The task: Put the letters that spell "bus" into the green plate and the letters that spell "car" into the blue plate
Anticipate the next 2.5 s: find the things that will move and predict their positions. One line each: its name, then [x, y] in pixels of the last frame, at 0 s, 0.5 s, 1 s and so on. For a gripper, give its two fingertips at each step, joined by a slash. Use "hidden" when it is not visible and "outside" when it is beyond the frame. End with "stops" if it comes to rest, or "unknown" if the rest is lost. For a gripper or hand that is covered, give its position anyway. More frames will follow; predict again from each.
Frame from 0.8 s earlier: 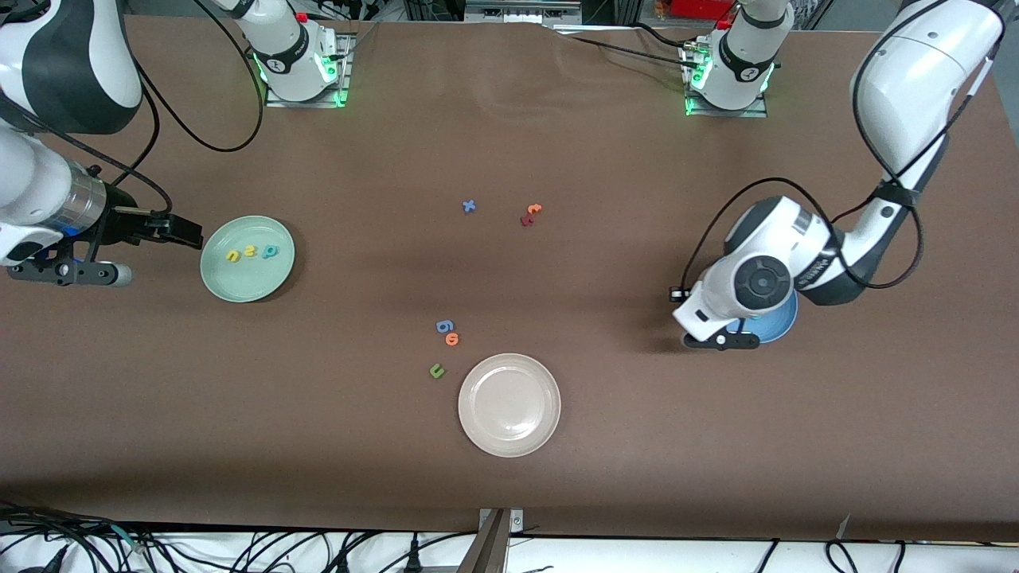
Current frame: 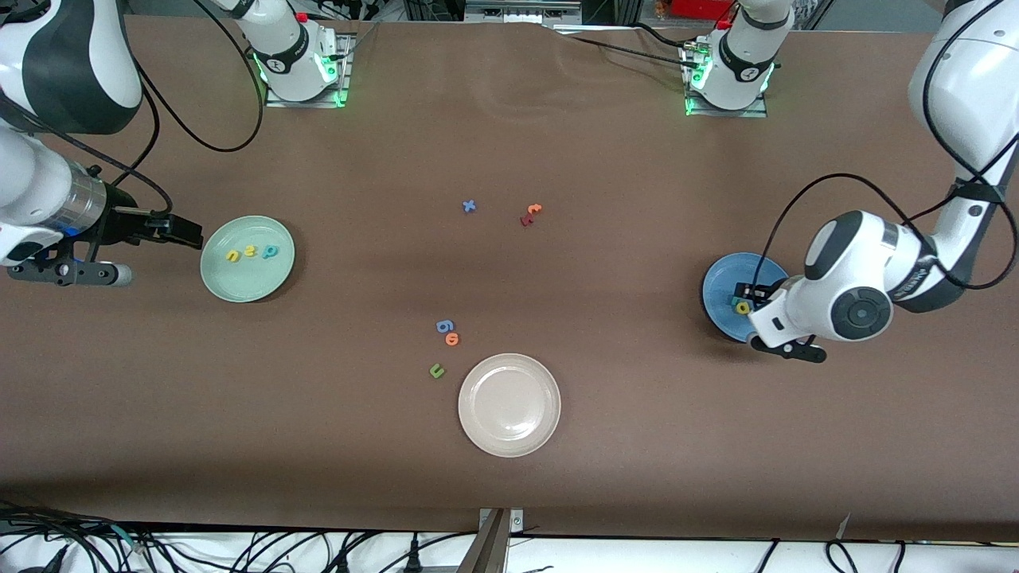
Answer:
robot's left gripper: [745, 290]/[782, 298] [776, 279]/[825, 286] [814, 256]/[866, 261] [842, 208]/[904, 212] [865, 213]/[930, 211] [868, 212]/[933, 209]

